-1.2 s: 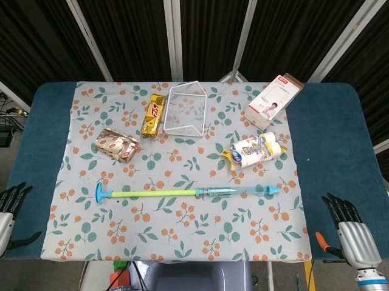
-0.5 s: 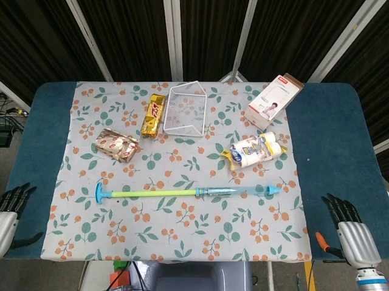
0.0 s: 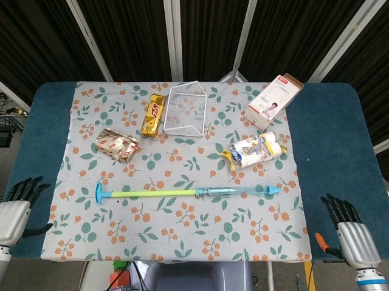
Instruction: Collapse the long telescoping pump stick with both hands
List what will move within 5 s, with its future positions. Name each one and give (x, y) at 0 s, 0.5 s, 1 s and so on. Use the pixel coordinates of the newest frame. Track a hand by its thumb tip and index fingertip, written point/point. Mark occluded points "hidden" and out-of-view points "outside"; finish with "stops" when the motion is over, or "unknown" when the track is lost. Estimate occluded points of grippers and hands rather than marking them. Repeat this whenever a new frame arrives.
left robot hand: (52, 224)/(50, 185) (85, 206)/(85, 183) (101, 202)/(101, 186) (111, 201)/(111, 189) (110, 201)/(109, 191) (112, 199)/(111, 192) (114, 196)/(113, 189) (109, 194)/(108, 187) (107, 194)/(105, 187) (105, 193)/(103, 186) (104, 192)/(102, 186)
right robot hand: (317, 233)/(322, 197) (316, 233)/(320, 197) (315, 234)/(320, 197) (315, 234)/(320, 198) (315, 235)/(320, 198) (311, 231)/(315, 195) (296, 217)/(296, 182) (281, 205)/(278, 173) (277, 204)/(275, 176) (272, 202)/(270, 181) (267, 201)/(265, 186)

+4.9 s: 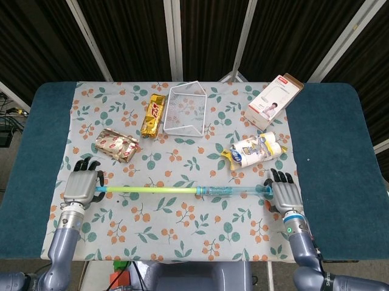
green and blue telescoping pump: (185, 190) (185, 192) (184, 192) (187, 191) (190, 192) (192, 194) (194, 194) (198, 195) (200, 195) (198, 193) (195, 180)
left robot hand: (104, 192)/(102, 186) (103, 192)/(101, 186) (102, 192)/(100, 185) (111, 192)/(111, 185) (121, 193)/(120, 187) (129, 193)/(129, 186) (137, 194)/(137, 187) (147, 194)/(146, 188) (152, 196)/(152, 187) (152, 197)/(155, 177) (128, 205)/(131, 169)
right robot hand: (267, 201)/(265, 185) (267, 200)/(266, 190) (268, 199)/(267, 189) (262, 197)/(261, 188) (257, 198)/(255, 190) (251, 201)/(250, 192) (247, 202)/(246, 193) (246, 202)/(244, 193) (244, 204)/(242, 192) (244, 206)/(239, 182) (258, 206)/(256, 173)

